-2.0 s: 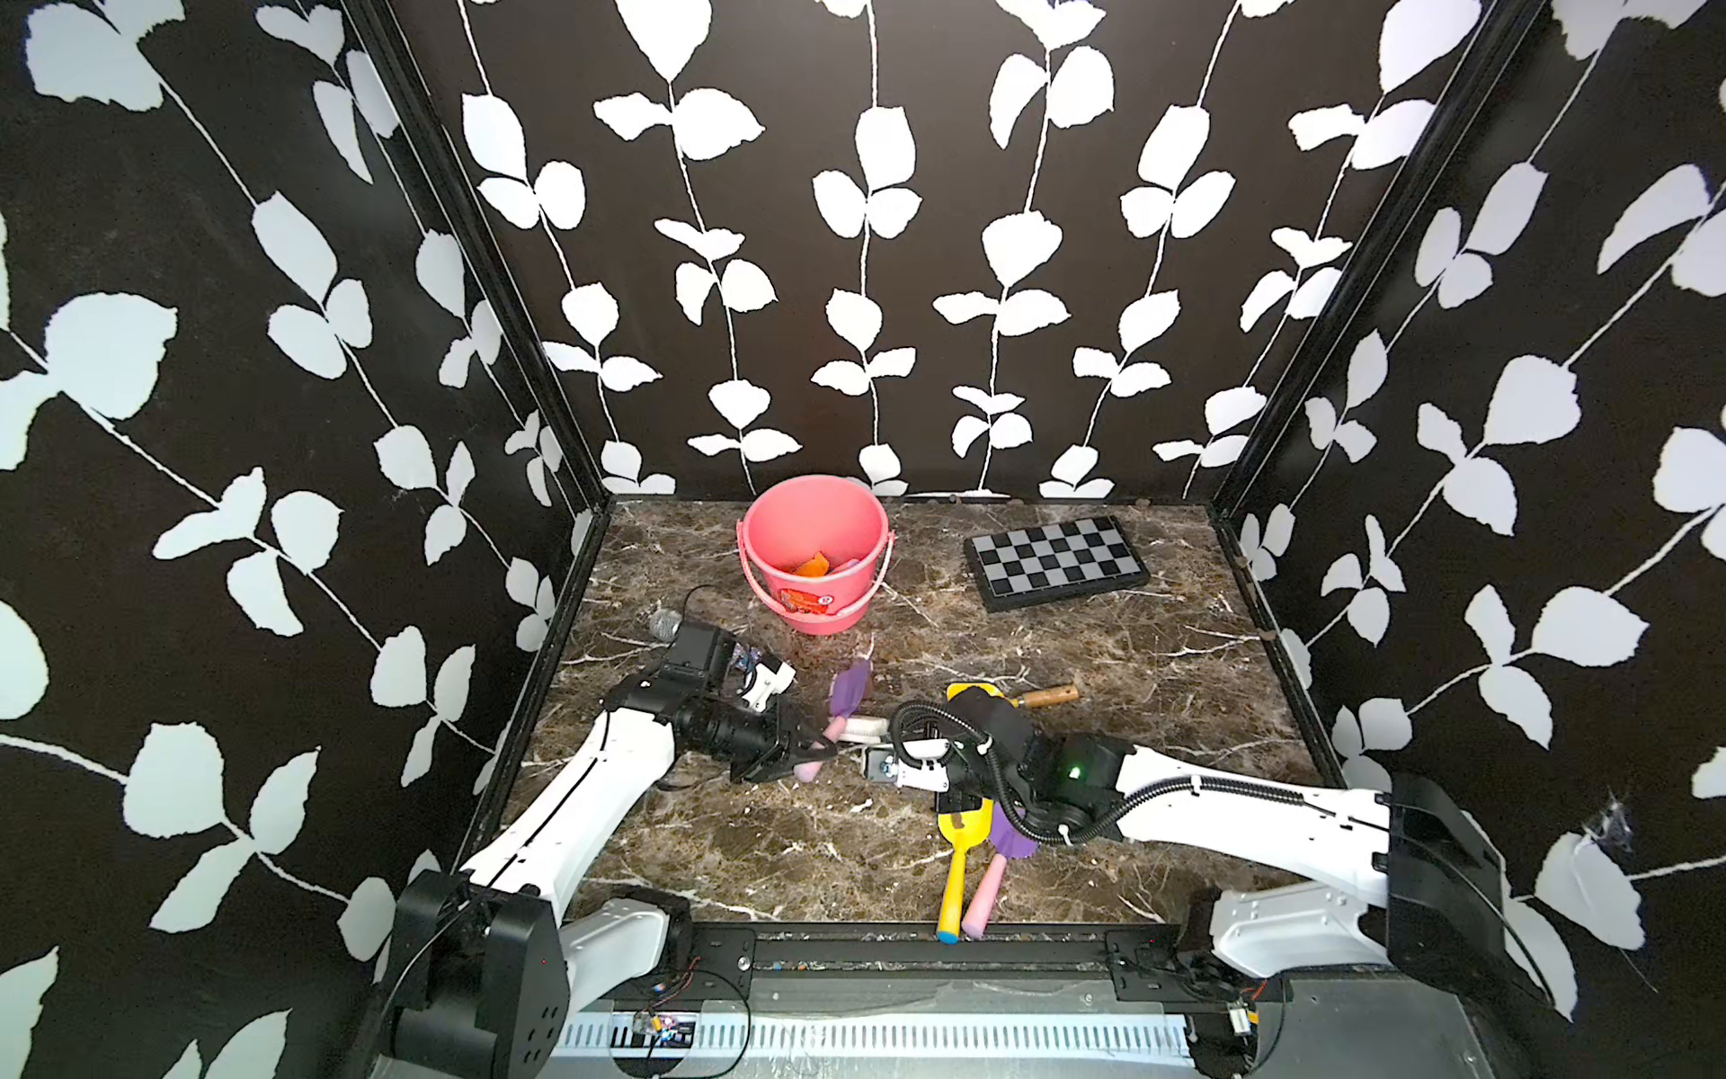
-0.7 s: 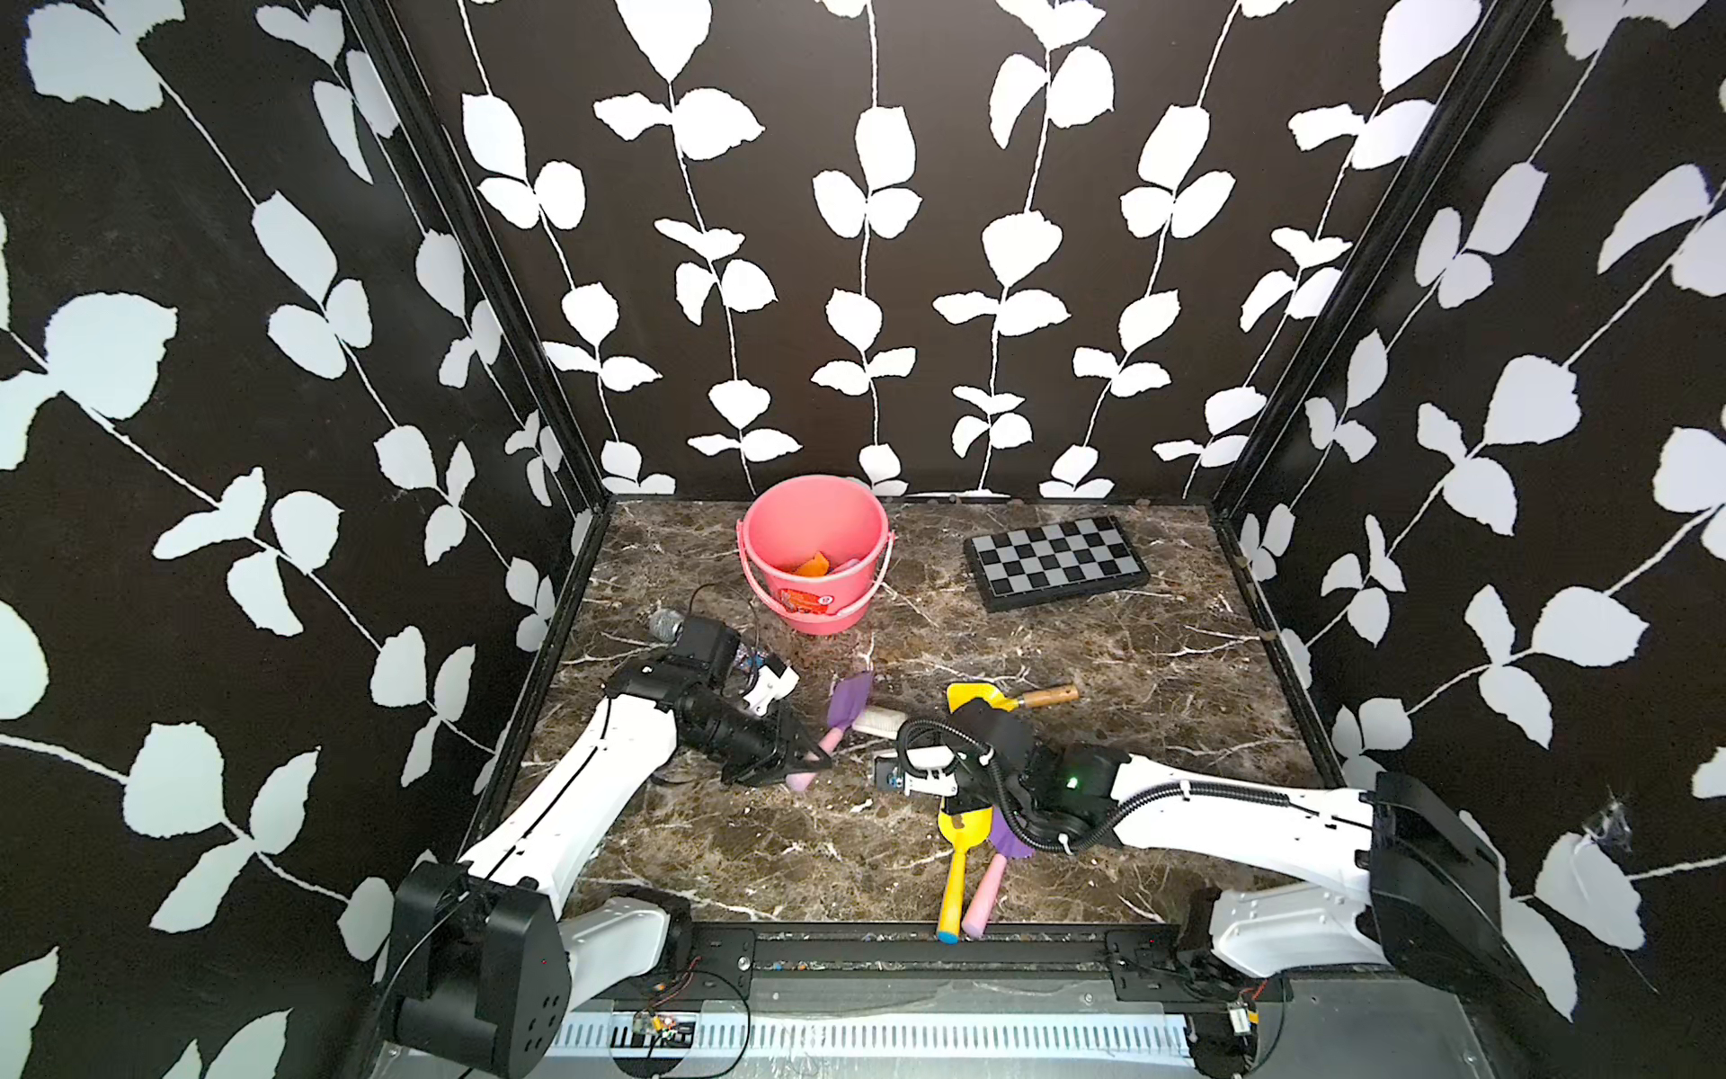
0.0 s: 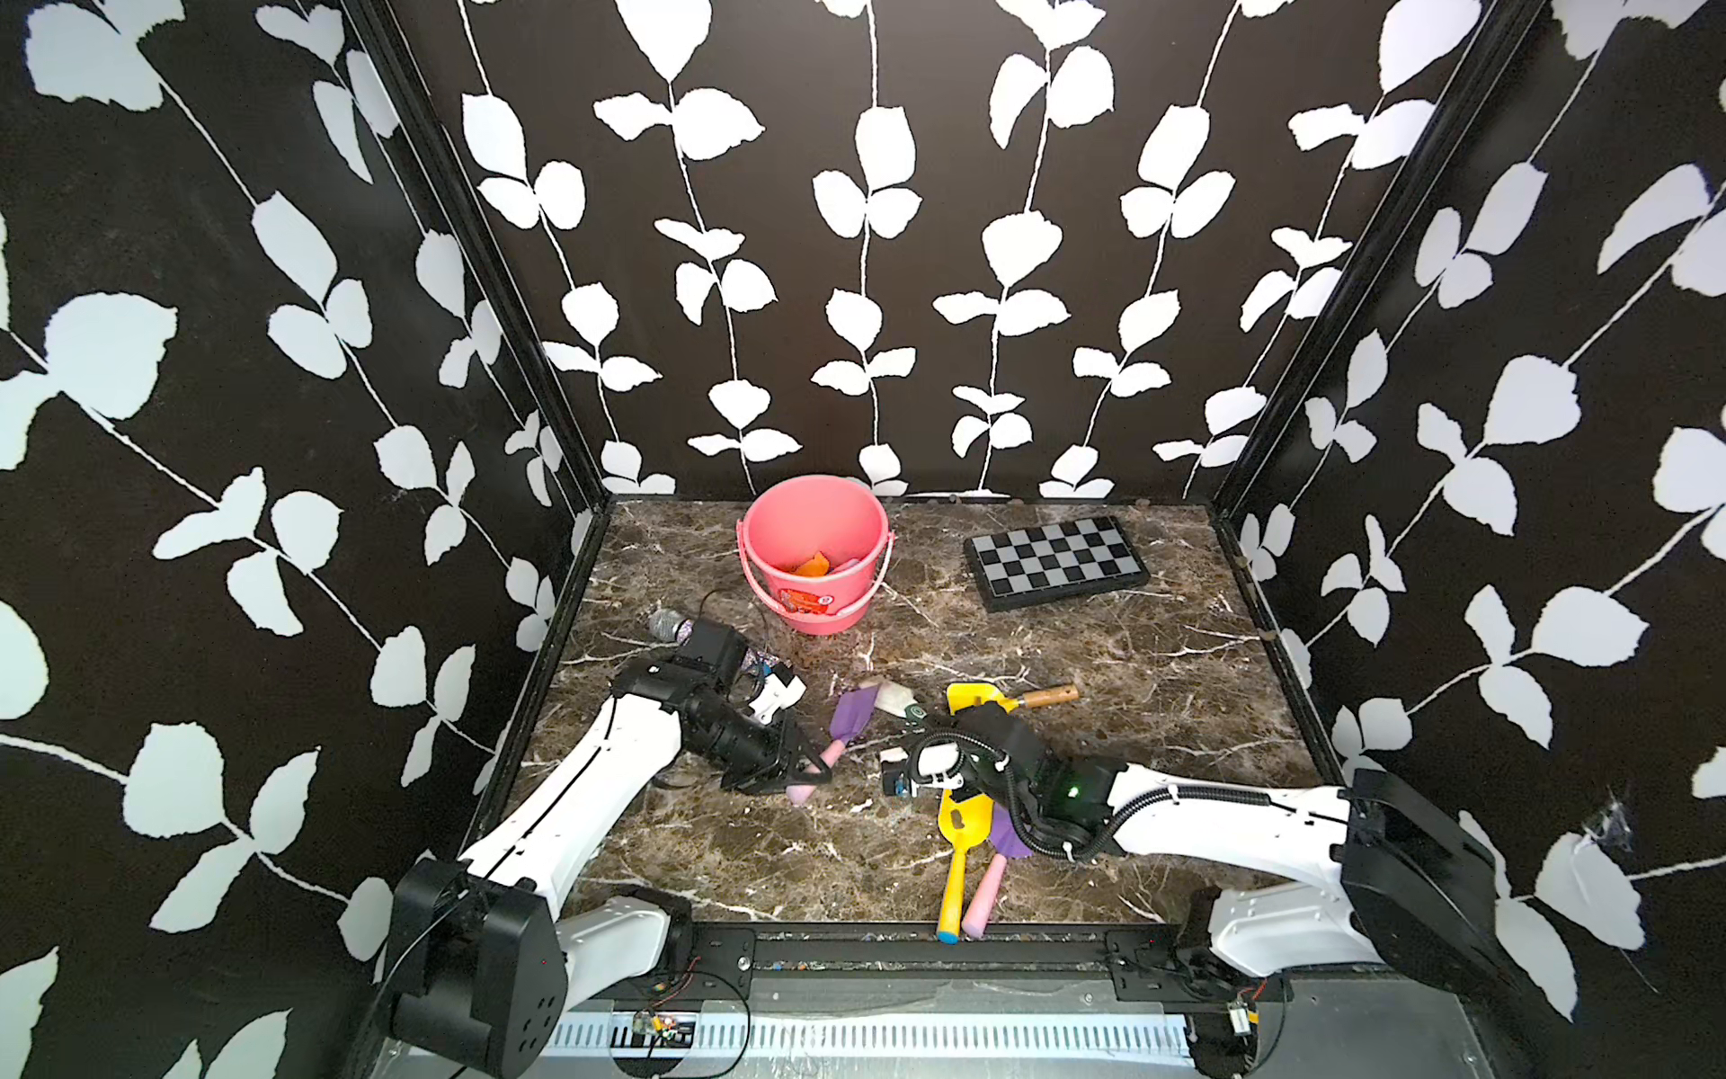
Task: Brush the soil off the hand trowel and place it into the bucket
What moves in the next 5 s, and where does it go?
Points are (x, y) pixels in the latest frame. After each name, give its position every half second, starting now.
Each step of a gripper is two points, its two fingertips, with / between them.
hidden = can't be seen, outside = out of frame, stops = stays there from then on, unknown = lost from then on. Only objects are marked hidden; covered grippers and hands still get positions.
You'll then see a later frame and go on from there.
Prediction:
white brush with green handle: (925, 718) (903, 747) (916, 719) (908, 744) (916, 724) (921, 726) (926, 730) (917, 741) (935, 721) (938, 712) (922, 718)
left gripper: (812, 777)/(820, 763) (812, 777)/(814, 761) (807, 784)/(804, 768) (804, 779)/(792, 766) (796, 785)/(780, 774) (807, 781)/(798, 768) (820, 776)/(817, 761) (829, 773)/(833, 757) (832, 770)/(836, 753) (827, 768)/(828, 752) (814, 771)/(812, 755)

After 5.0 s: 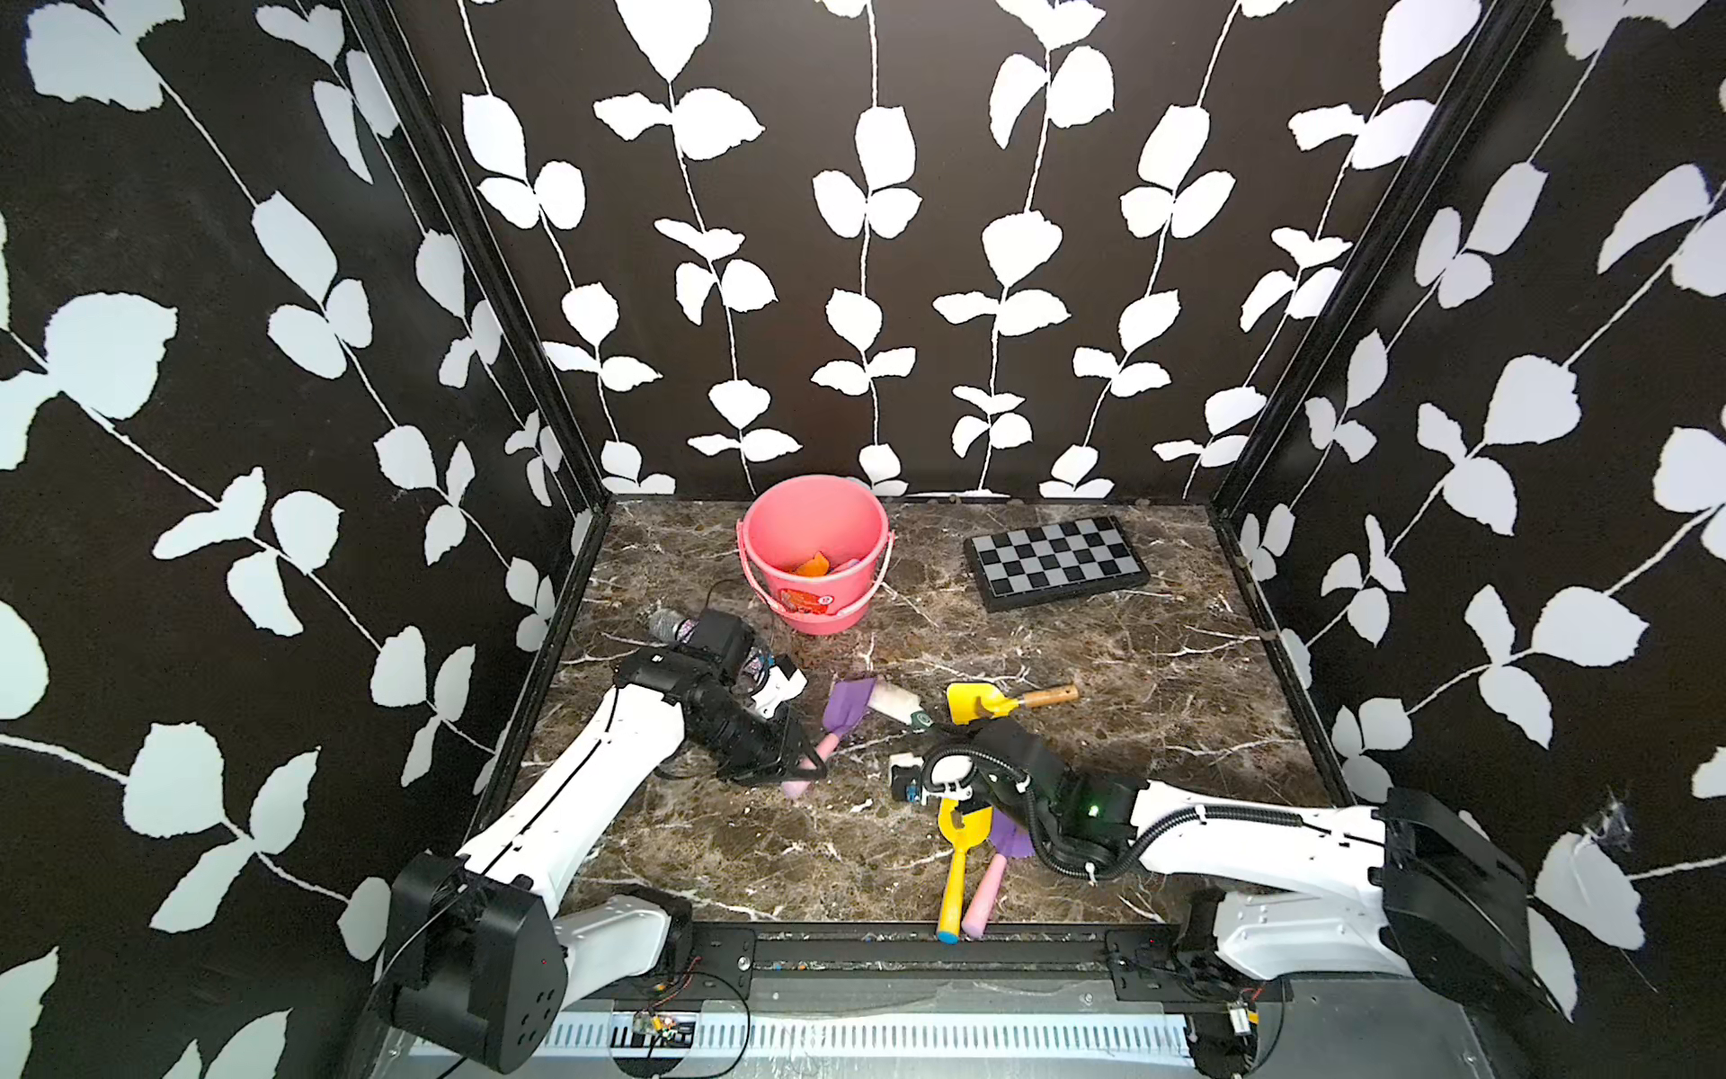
purple square trowel with pink handle: (831, 731) (814, 673) (807, 605) (804, 532) (810, 524) (813, 540) (809, 565) (809, 566) hidden (812, 566) (812, 566)
white brush with green handle: (922, 718) (973, 671) (969, 667) (945, 679) (950, 680) (955, 678) (956, 679) (977, 677) (1027, 675) (1041, 669) (1047, 671)
left gripper: (814, 771)/(812, 755) (802, 722)/(786, 711) (799, 651)/(780, 641) (801, 571)/(782, 563) (805, 554)/(786, 546) (812, 557)/(788, 548) (821, 557)/(786, 546) (833, 568)/(799, 557) (882, 668)/(852, 658) (948, 839)/(917, 830) (967, 887)/(939, 882)
right gripper: (936, 734)/(944, 720) (983, 689)/(993, 678) (979, 685)/(989, 672) (958, 696)/(966, 680) (962, 697)/(970, 680) (966, 694)/(974, 680) (966, 695)/(974, 679) (984, 693)/(993, 678) (1032, 691)/(1043, 677) (1046, 686)/(1057, 673) (1053, 689)/(1063, 676)

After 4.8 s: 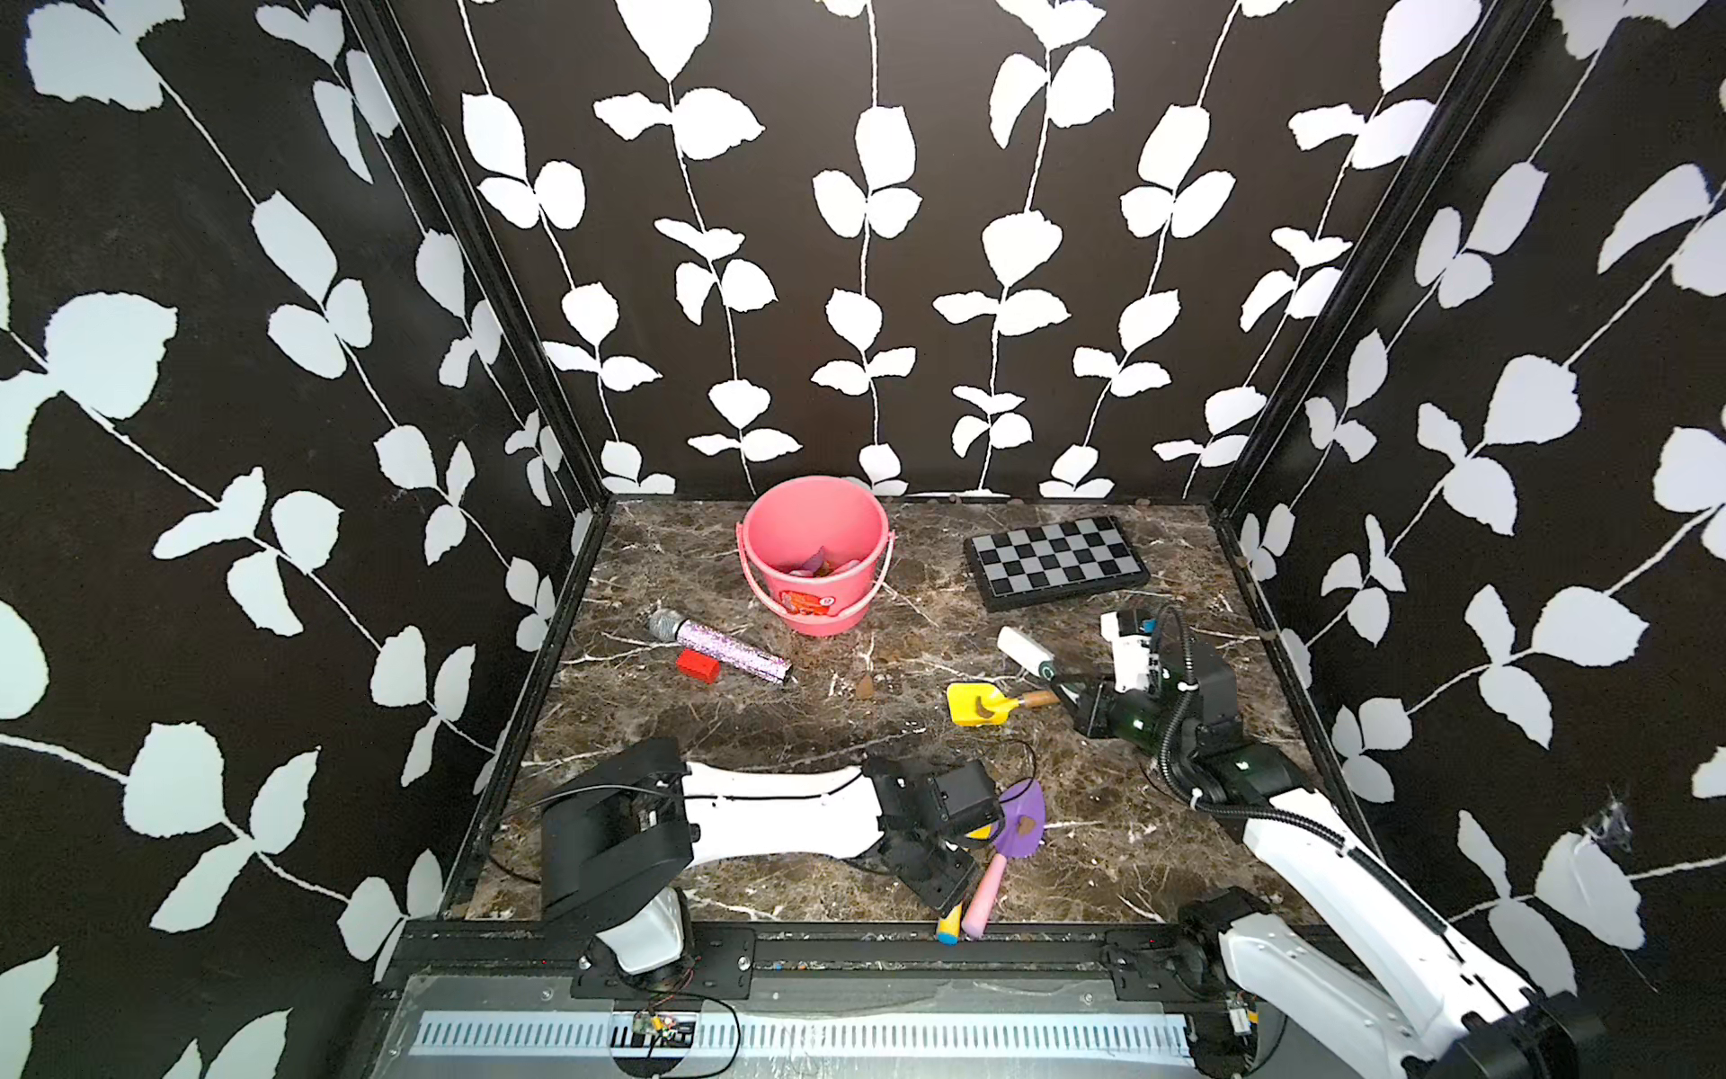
yellow trowel with blue-tipped handle: (960, 847) (960, 849) (949, 841) (921, 796) (909, 775) (909, 776) (907, 772) (901, 756) (895, 740) (885, 721) (873, 712)
white brush with green handle: (1046, 669) (1049, 676) (1047, 681) (1044, 685) (1041, 683) (1038, 684) (1031, 685) (1017, 686) (1003, 687) (964, 699) (944, 692)
left gripper: (971, 887)/(938, 882) (960, 887)/(941, 882) (938, 877)/(922, 867) (912, 829)/(895, 818) (899, 805)/(882, 794) (895, 807)/(880, 796) (891, 804)/(878, 794) (886, 790)/(873, 780) (881, 775)/(868, 766) (871, 756)/(858, 748) (862, 746)/(849, 737)
right gripper: (1052, 688)/(1063, 674) (1054, 692)/(1065, 679) (1052, 698)/(1063, 684) (1050, 701)/(1060, 687) (1047, 696)/(1057, 683) (1043, 699)/(1054, 686) (1037, 701)/(1048, 688) (1026, 701)/(1036, 688) (1016, 701)/(1024, 688) (979, 713)/(985, 698) (959, 706)/(964, 689)

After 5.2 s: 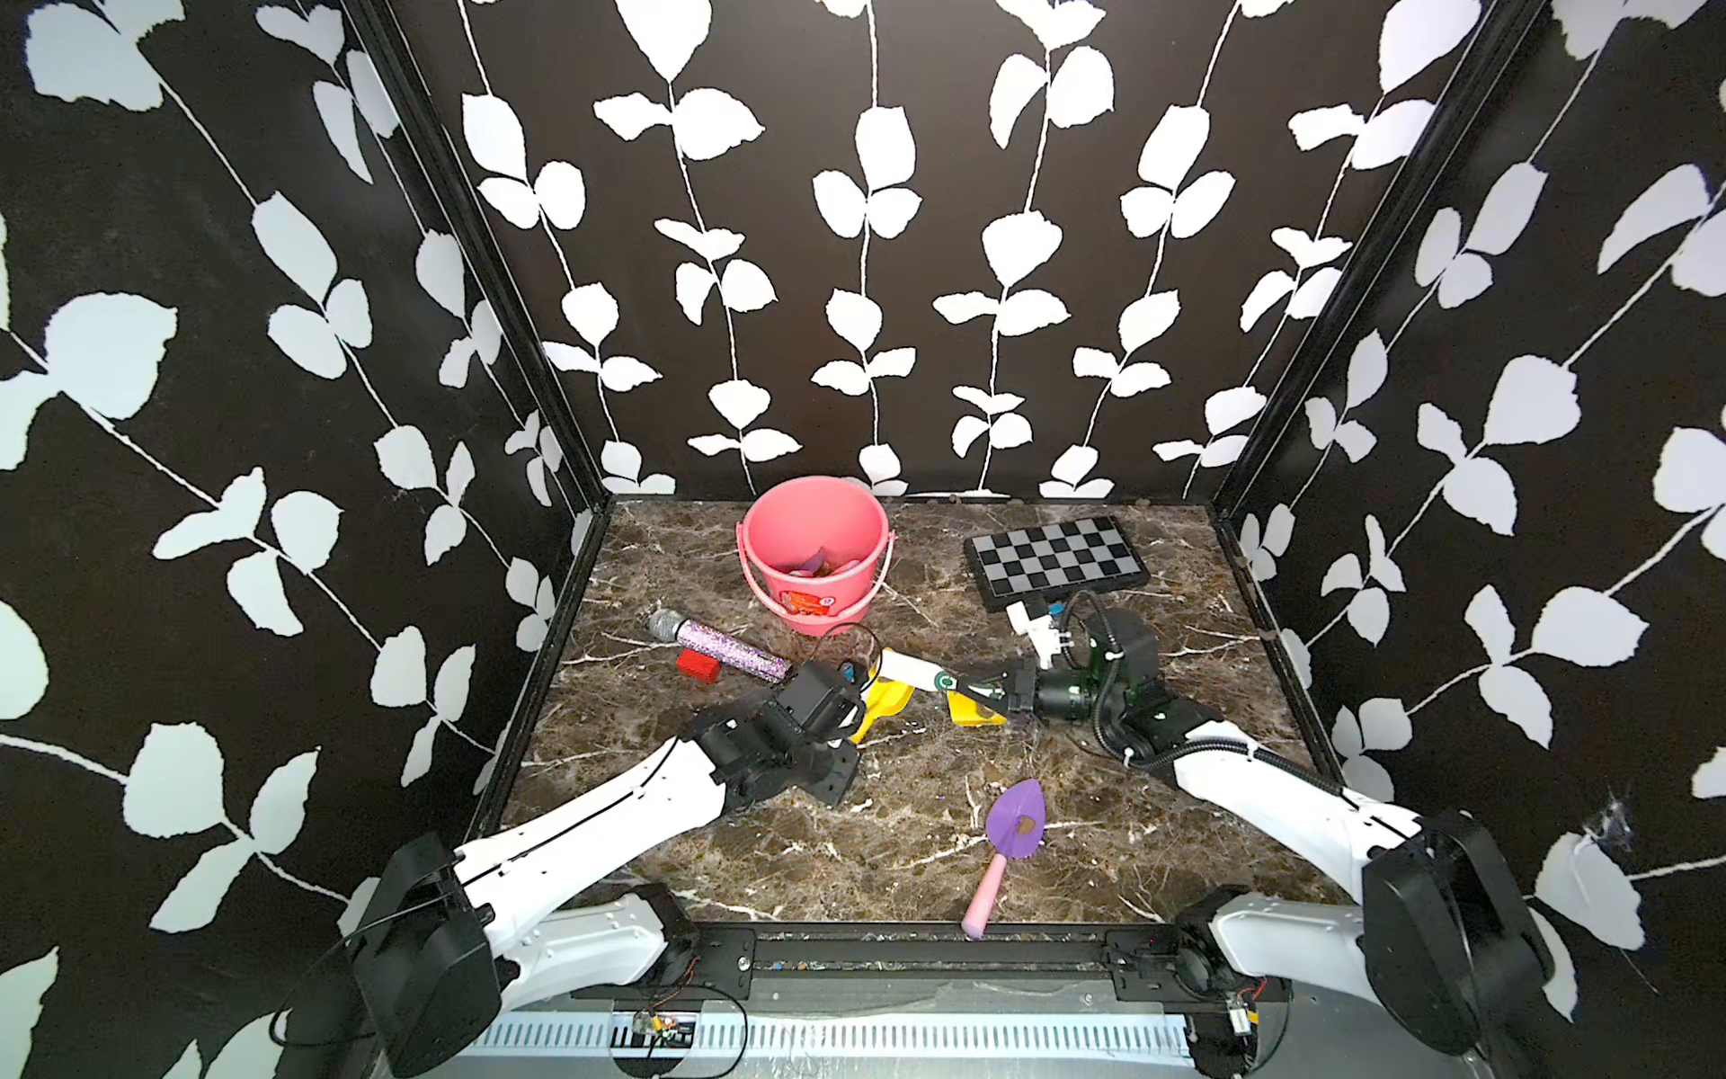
yellow trowel with blue-tipped handle: (868, 712) (871, 709) (866, 709) (861, 709) (858, 708) (857, 707) (856, 708) (856, 707) (853, 700) (842, 701) (830, 705)
white brush with green handle: (947, 682) (922, 699) (933, 685) (943, 672) (935, 680) (921, 692) (930, 677) (926, 686) (916, 701) (923, 717) (934, 732)
left gripper: (860, 745)/(847, 736) (858, 745)/(844, 736) (853, 745)/(840, 736) (849, 745)/(836, 736) (847, 743)/(833, 735) (847, 741)/(833, 733) (848, 740)/(834, 732) (848, 740)/(835, 732) (845, 735)/(831, 727) (833, 737)/(824, 727) (818, 742)/(816, 728)
right gripper: (960, 696)/(966, 680) (936, 709)/(941, 693) (946, 697)/(953, 682) (957, 685)/(964, 670) (949, 692)/(956, 679) (934, 705)/(941, 691) (944, 692)/(952, 675) (940, 699)/(948, 683) (930, 715)/(938, 698) (938, 730)/(945, 714) (950, 746)/(956, 730)

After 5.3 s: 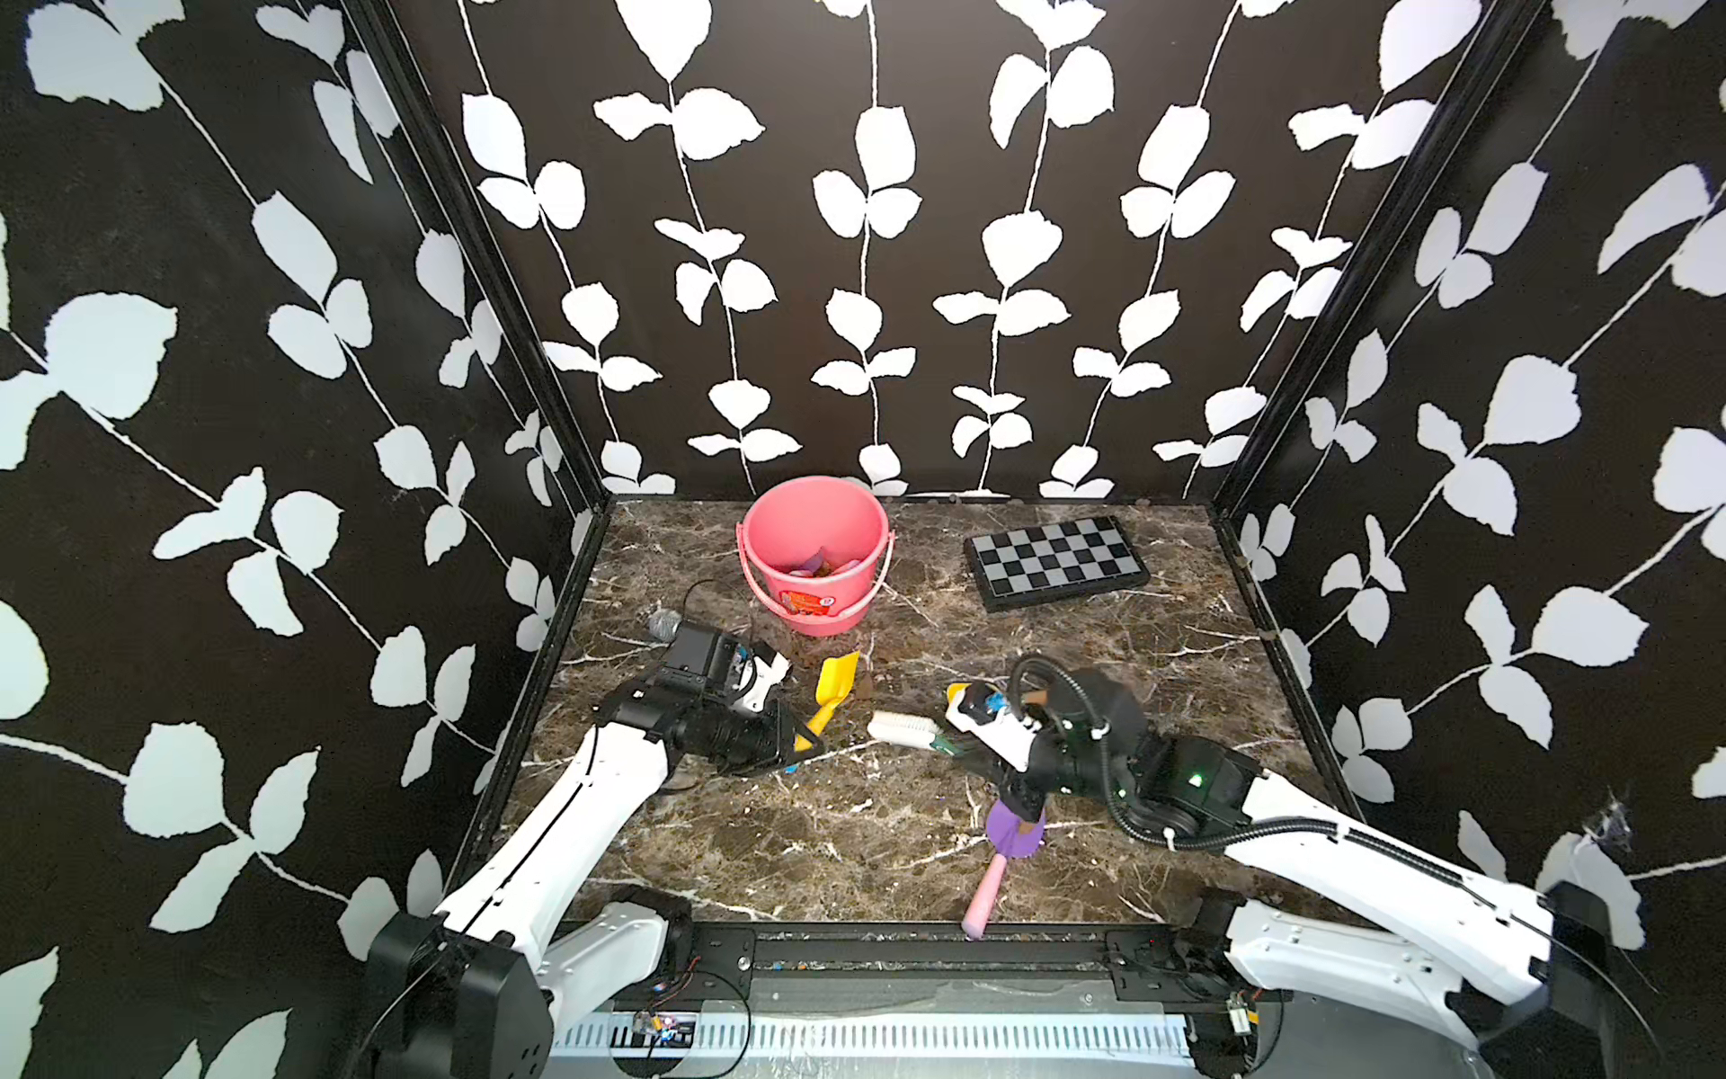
white brush with green handle: (941, 742) (882, 771) (895, 731) (887, 747) (898, 720) (887, 739) (890, 738) (892, 737) (892, 742) (913, 728) (914, 732)
right gripper: (957, 755)/(963, 739) (903, 782)/(906, 766) (914, 742)/(917, 726) (906, 758)/(909, 742) (914, 731)/(917, 715) (906, 753)/(909, 736) (908, 751)/(912, 735) (909, 751)/(914, 734) (910, 756)/(915, 740) (927, 743)/(935, 729) (928, 748)/(936, 735)

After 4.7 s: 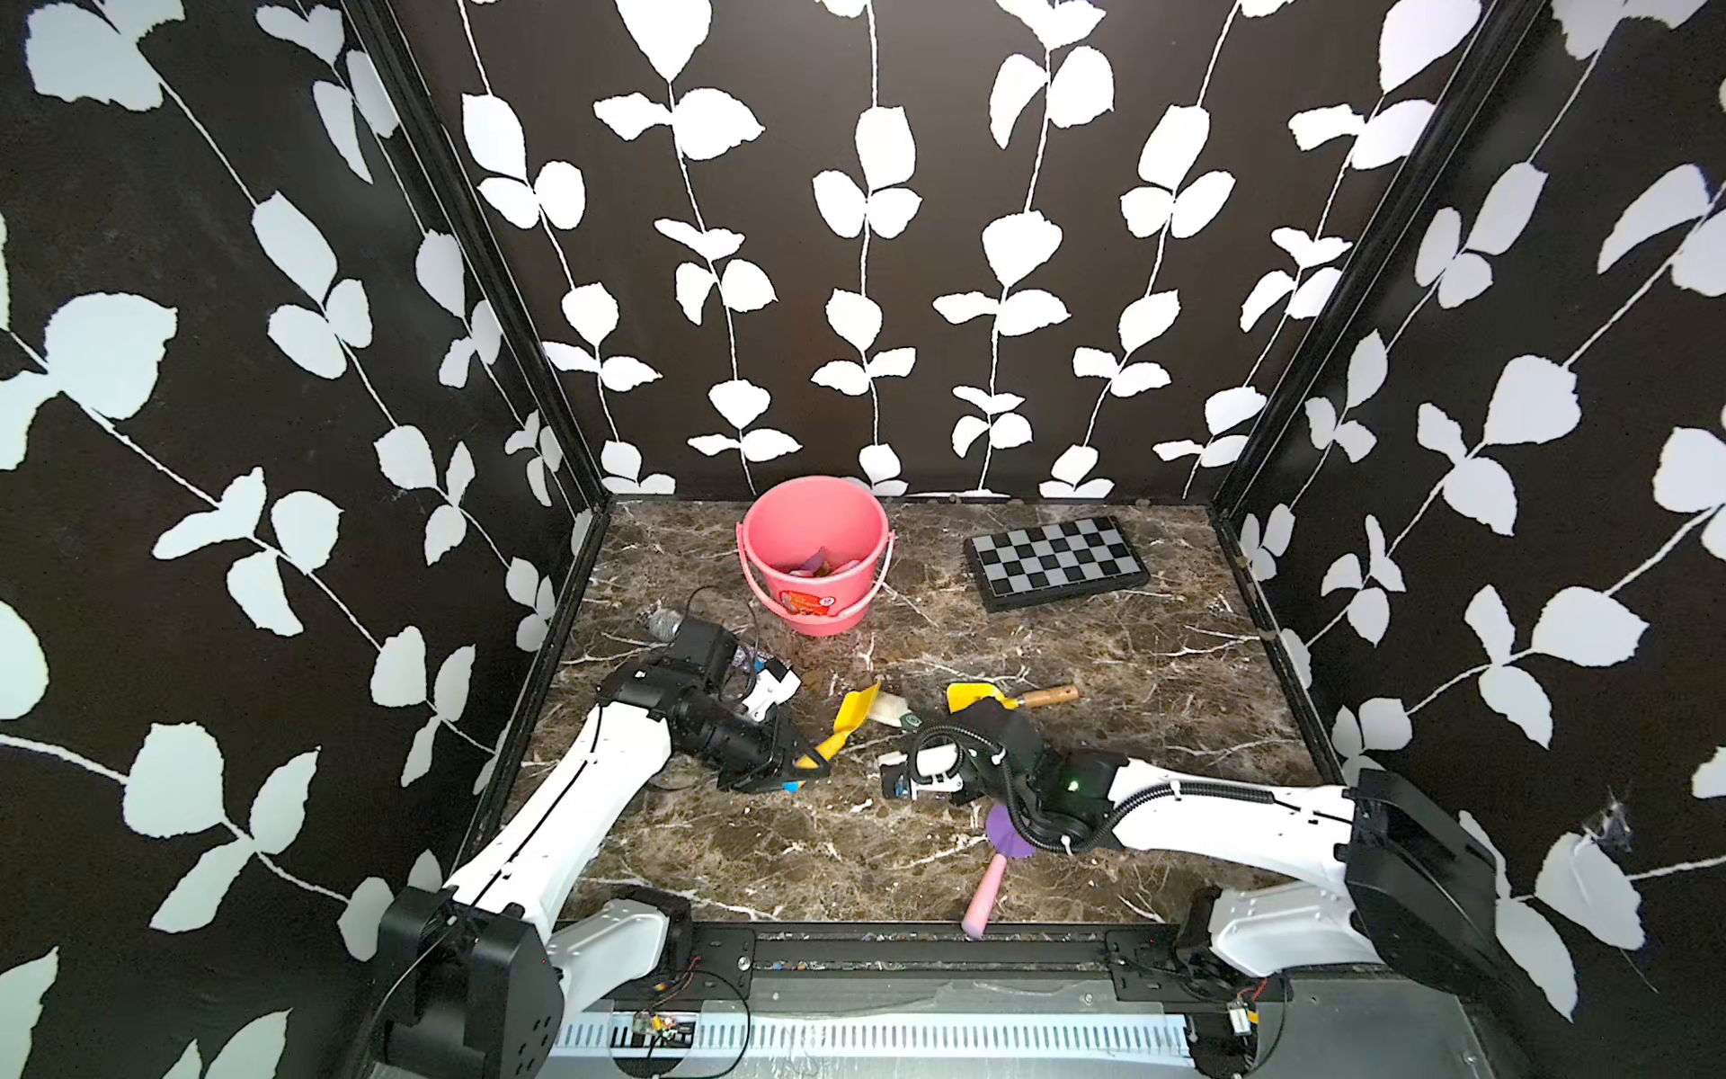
yellow trowel with blue-tipped handle: (839, 734) (841, 736) (837, 736) (832, 732) (827, 728) (823, 723) (820, 700) (821, 641) (822, 582) (823, 542) hidden
white brush with green handle: (920, 723) (912, 736) (913, 722) (906, 736) (921, 719) (936, 702) (952, 687) (968, 675) (984, 663) stops
left gripper: (814, 771)/(817, 755) (817, 774)/(820, 758) (816, 776)/(815, 757) (813, 773)/(809, 755) (810, 769)/(801, 754) (806, 766)/(793, 753) (805, 741)/(789, 730) (810, 673)/(793, 663) (814, 606)/(798, 595) (819, 562)/(800, 551) (827, 566)/(796, 553)
right gripper: (933, 739)/(941, 726) (925, 753)/(933, 739) (927, 738)/(935, 724) (919, 752)/(927, 736) (935, 735)/(943, 719) (950, 718)/(958, 702) (965, 703)/(973, 687) (979, 691)/(989, 677) (994, 679)/(1004, 667) stops

